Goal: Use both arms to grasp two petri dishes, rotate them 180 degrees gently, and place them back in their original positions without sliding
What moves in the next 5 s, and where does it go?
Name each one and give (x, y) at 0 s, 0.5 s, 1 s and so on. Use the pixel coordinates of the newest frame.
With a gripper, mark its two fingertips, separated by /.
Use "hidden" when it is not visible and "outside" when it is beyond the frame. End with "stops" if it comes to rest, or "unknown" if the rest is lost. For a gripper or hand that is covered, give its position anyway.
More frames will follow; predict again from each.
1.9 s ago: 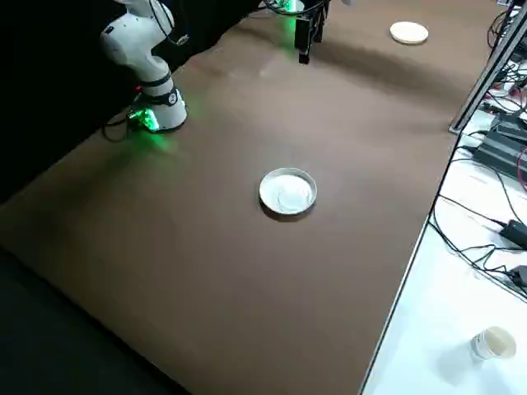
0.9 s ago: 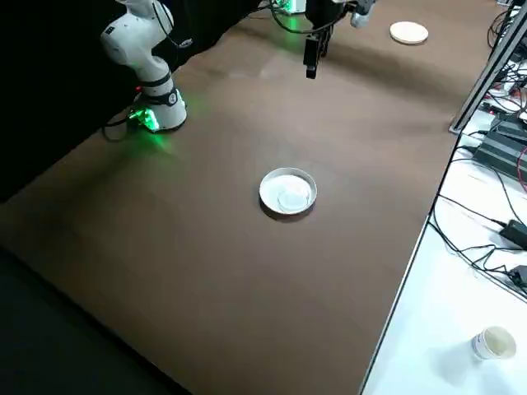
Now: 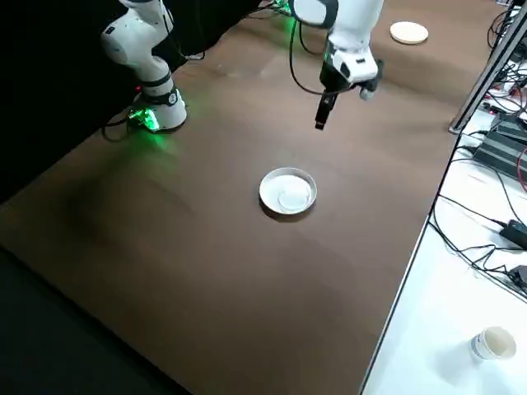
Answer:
robot's left gripper: outside outside (418, 1)/outside (413, 3)/(432, 4) (409, 12)/(426, 14) (406, 18)/(418, 20) (399, 22)/(410, 25) (398, 25)/(407, 27) (395, 28)/(404, 30) (398, 29)/(402, 30) (400, 30)/(400, 30)
robot's right gripper: (318, 128)/(327, 108) (308, 156)/(318, 136) (294, 173)/(305, 154) (294, 182)/(302, 166) (294, 194)/(303, 178) (287, 204)/(297, 189) (290, 198)/(308, 183) (289, 195)/(310, 182) (287, 191)/(312, 184) (284, 192)/(312, 194) (287, 191)/(313, 202)

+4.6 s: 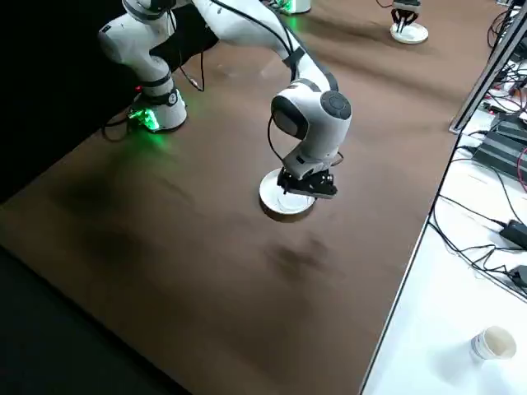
clear petri dish: (293, 197) (293, 197) (293, 197) (292, 197) (291, 197) (289, 196) (289, 194) (296, 189) (300, 184) stops
clear petri dish: (408, 32) (410, 32) (411, 31) (413, 28) (415, 24) (414, 23) (411, 24) (408, 28) stops
robot's left gripper: (398, 29)/(402, 30) (400, 30)/(400, 30) (404, 28)/(405, 28) (408, 25)/(408, 25) (410, 21)/(411, 21) (412, 20)/(413, 19) (414, 26)/(414, 26) (416, 27)/(416, 27) (414, 34)/(413, 34) (418, 36)/(411, 33) (429, 32)/(415, 25)
robot's right gripper: (285, 191)/(314, 196) (287, 191)/(312, 203) (284, 190)/(308, 203) (288, 192)/(305, 201) (290, 194)/(303, 201) (293, 198)/(302, 203) (300, 199)/(300, 200) (305, 194)/(305, 194) (317, 185)/(318, 185) (311, 180)/(313, 180) (314, 175)/(315, 175)

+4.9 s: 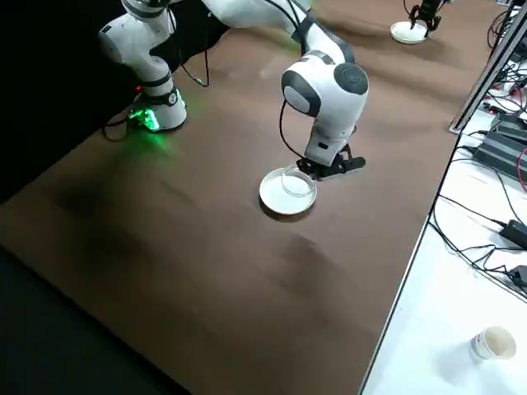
clear petri dish: (298, 181) (301, 180) (303, 179) (306, 177) (308, 177) (306, 181) (303, 185) (297, 189) (291, 194) stops
robot's left gripper: (427, 34)/(413, 27) (426, 23)/(419, 13) (430, 2)/outside outside outside outside outside outside outside outside outside
robot's right gripper: (313, 176)/(314, 176) (317, 172)/(318, 171) (314, 169)/(315, 168) (307, 163)/(307, 162) (303, 162)/(302, 161) (303, 168)/(303, 167) (292, 175)/(291, 174) (281, 181)/(281, 181) (280, 181)/(279, 181) (281, 183)/(277, 179) (294, 185)/(272, 168)

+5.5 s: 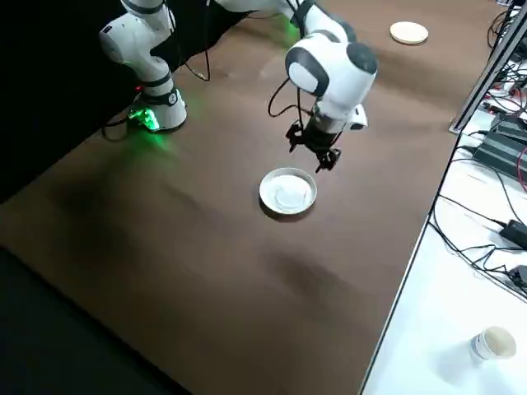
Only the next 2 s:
robot's right gripper: (318, 168)/(294, 149) (333, 159)/(308, 140) (337, 141)/(320, 118) (325, 92)/(331, 70) (312, 59)/(330, 41)

